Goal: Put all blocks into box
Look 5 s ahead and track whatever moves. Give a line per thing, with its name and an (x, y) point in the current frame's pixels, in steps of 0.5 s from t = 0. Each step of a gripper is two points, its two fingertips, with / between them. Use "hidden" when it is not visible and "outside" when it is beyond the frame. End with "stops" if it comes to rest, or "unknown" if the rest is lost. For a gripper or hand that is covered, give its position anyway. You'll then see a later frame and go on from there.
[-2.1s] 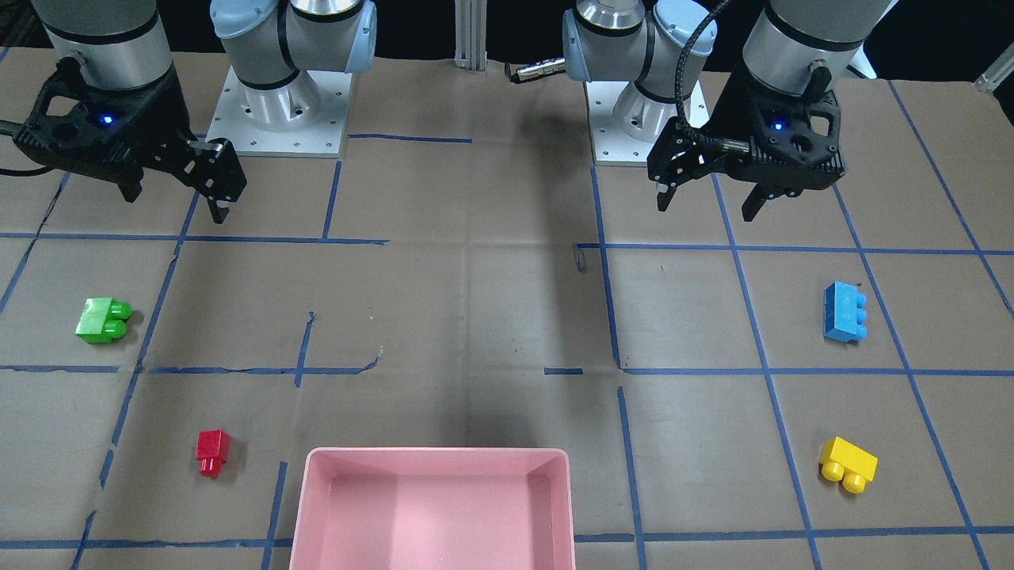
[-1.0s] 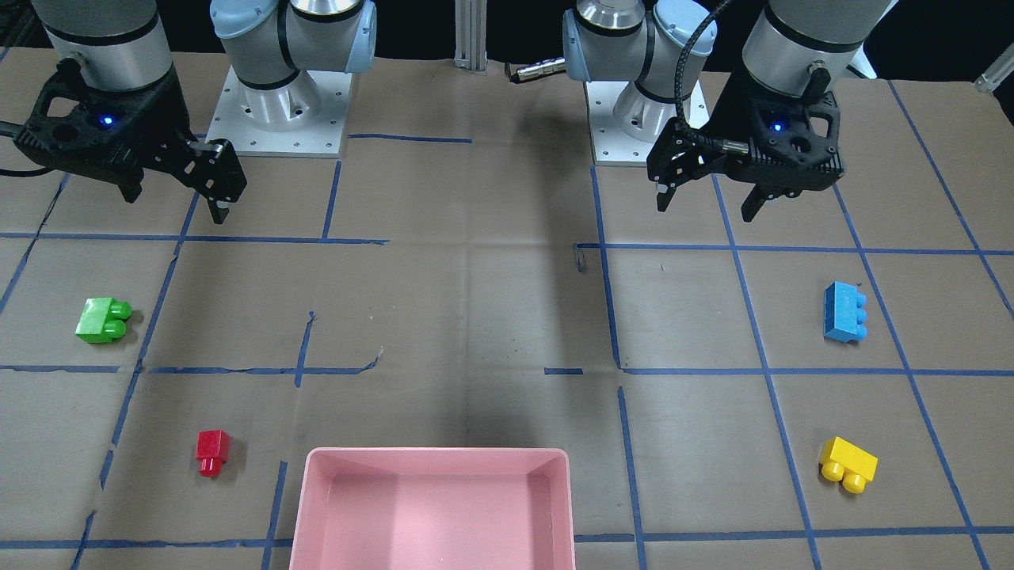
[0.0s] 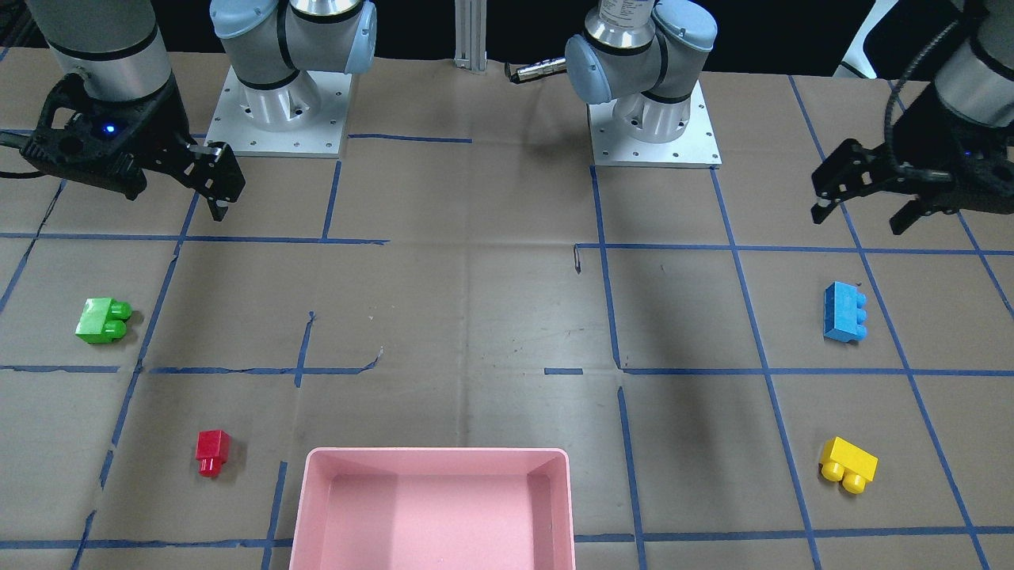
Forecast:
green block: (103, 320) (103, 320) (103, 320) (103, 320) (103, 320) (103, 320) (103, 320) (102, 320) (89, 321) (109, 339) (196, 393)
blue block: (844, 312) (844, 312) (844, 312) (844, 312) (844, 312) (844, 312) (844, 312) (845, 312) (851, 316) (869, 313) (911, 298)
robot's left gripper: (886, 230)/(814, 221) (958, 232)/(895, 215) (952, 248)/(893, 222) (933, 285)/(876, 263) (901, 302)/(847, 283) (884, 316)/(833, 297) (870, 324)/(822, 305) (868, 328)/(821, 309) (860, 329)/(825, 315) (886, 333)/(852, 321) (971, 306)/(927, 295)
robot's right gripper: (218, 216)/(139, 196) (134, 244)/(54, 231) (112, 285)/(39, 280) (113, 320)/(48, 324) (123, 321)/(60, 324) (114, 313)/(54, 312) (123, 311)/(65, 311) (130, 316)/(75, 316) (123, 320)/(84, 320) (86, 316)/(44, 316) (108, 333)/(58, 344)

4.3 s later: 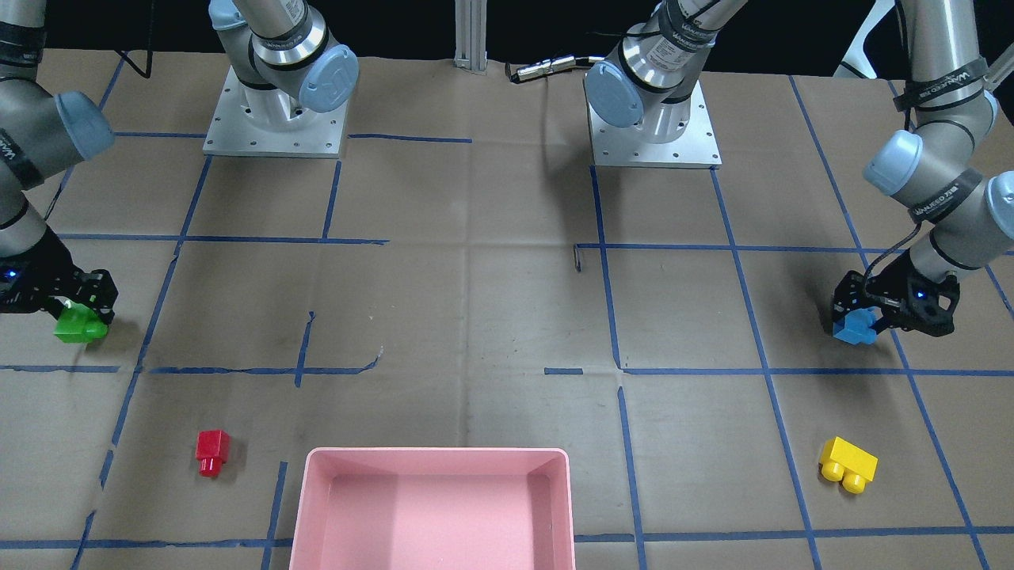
green block: (81, 321) (168, 375) (254, 430) (337, 481) (417, 530) (458, 556) stops
blue block: (856, 318) (897, 303) (939, 288) (910, 317) (827, 378) (695, 441) (563, 491) (494, 523) (485, 523) (500, 511) (505, 507)
robot's left gripper: (869, 331)/(837, 318) (947, 321)/(906, 309) (990, 293)/(944, 285) (943, 326)/(899, 323) (873, 391)/(824, 390) (730, 452)/(680, 457) (561, 506)/(512, 516) (507, 525)/(459, 535) (533, 522)/(456, 534) (685, 478)/(601, 487) (860, 427)/(785, 440)
robot's right gripper: (104, 319)/(65, 319) (77, 318)/(29, 323) (228, 381)/(180, 410) (411, 466)/(370, 509) (451, 472)/(395, 534) (386, 474)/(317, 538) (226, 419)/(142, 461) (213, 415)/(138, 436) (221, 423)/(154, 437) (225, 430)/(161, 443) (230, 437)/(169, 449)

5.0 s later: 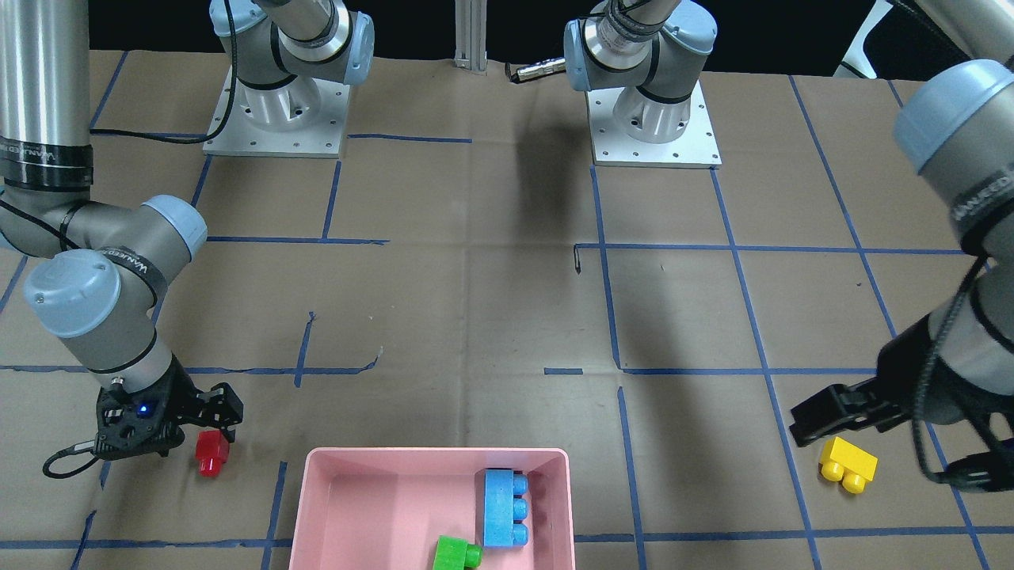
red block: (212, 453) (203, 454) (193, 455) (238, 480) (325, 522) (366, 540) (359, 533) (352, 526) stops
robot's left gripper: (868, 425)/(794, 438) (971, 382)/(920, 413) (996, 347)/(974, 403) (959, 389)/(955, 453) (904, 437)/(901, 500) (865, 449)/(861, 508) (856, 439)/(851, 495) (844, 430)/(838, 485) (844, 432)/(839, 482) (843, 439)/(839, 477) (850, 443)/(847, 479)
robot's right gripper: (231, 437)/(170, 450) (234, 438)/(181, 448) (219, 441)/(195, 446) (185, 449)/(156, 455) (288, 492)/(258, 508) (433, 527)/(408, 548) (456, 503)/(393, 558) (422, 496)/(350, 552) (315, 381)/(227, 422) (296, 229)/(213, 254) (296, 177)/(218, 182)

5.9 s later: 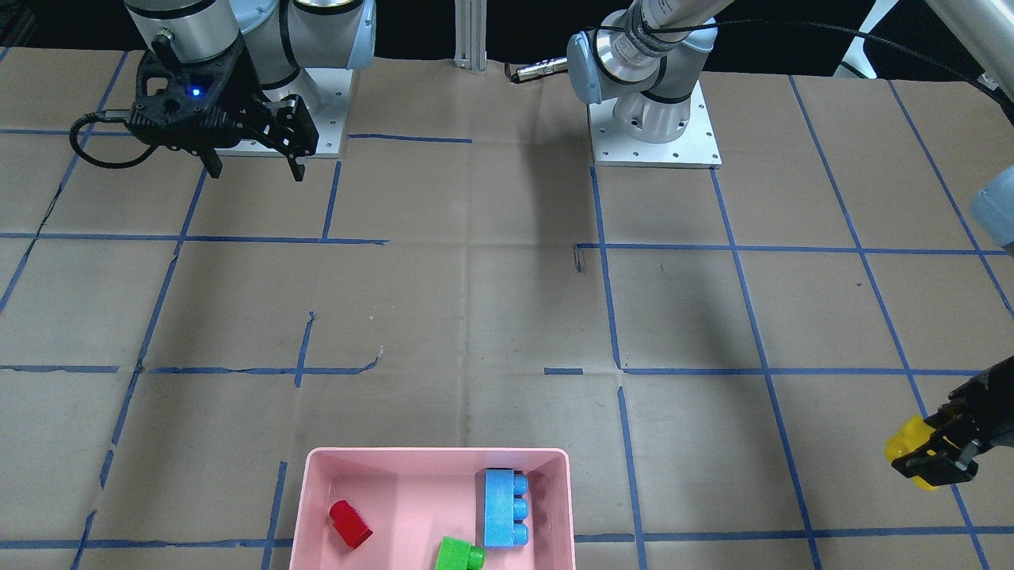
yellow block: (916, 453) (756, 504) (618, 545) (538, 557) (474, 567) hidden hidden hidden hidden hidden hidden
robot's left gripper: (915, 436)/(895, 469) (791, 471)/(753, 497) (597, 515)/(550, 538) (505, 531)/(459, 555) (510, 541)/outside (588, 495)/(514, 535) (732, 391)/(656, 414) (754, 294)/(676, 296) (747, 241)/(666, 231) (744, 228)/(662, 215) (739, 227)/(660, 214)

